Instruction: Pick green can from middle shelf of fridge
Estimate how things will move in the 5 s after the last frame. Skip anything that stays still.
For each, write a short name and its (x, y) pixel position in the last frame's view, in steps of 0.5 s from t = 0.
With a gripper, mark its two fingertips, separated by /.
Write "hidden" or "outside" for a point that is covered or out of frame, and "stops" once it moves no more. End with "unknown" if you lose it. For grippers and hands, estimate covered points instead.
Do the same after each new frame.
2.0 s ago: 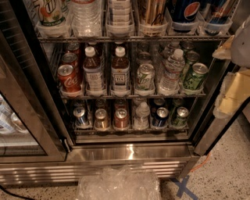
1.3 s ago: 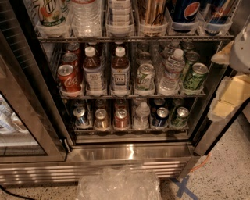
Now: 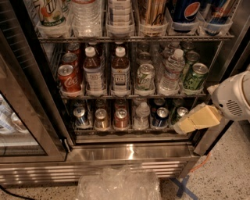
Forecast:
robot gripper: (176, 129)/(208, 89) (175, 129)/(208, 90) (164, 134)/(199, 102) (151, 137)/(188, 113) (144, 128)/(182, 110) (145, 124)/(185, 106) (146, 123)/(186, 106) (154, 113)/(194, 99) (162, 104)/(201, 93) (167, 98)/(199, 89) (170, 95)/(195, 87)

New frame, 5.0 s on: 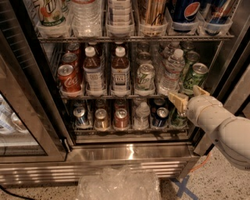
robot gripper: (170, 95)/(195, 87) (172, 94)/(198, 87) (175, 94)/(201, 87) (177, 92)/(204, 86) (179, 89)/(206, 84) (181, 85)/(209, 82) (182, 82)/(208, 81) (184, 81)/(209, 80) (184, 79)/(209, 78) (183, 77)/(207, 77) (182, 76)/(206, 77)

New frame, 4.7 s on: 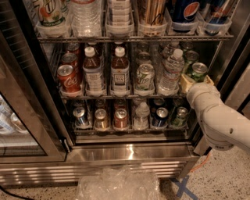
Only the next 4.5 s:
green soda can: (195, 77) (195, 77) (195, 75) (198, 74) (206, 75) (211, 79) (206, 83) (195, 88) (179, 93) (169, 96)
pale green soda can: (188, 65) (188, 65) (188, 65) (189, 66) (189, 70) (193, 78) stops
dark green soda can: (185, 55) (185, 55) (185, 55) (185, 55) (186, 57) (189, 65) stops
robot gripper: (182, 77)/(206, 77) (182, 76)/(206, 77) (183, 75)/(206, 75) (186, 74)/(210, 74) (193, 75)/(218, 75) (197, 79)/(225, 79) (190, 82)/(219, 81) (180, 89)/(208, 86) (165, 95)/(193, 90) (155, 99)/(184, 92)

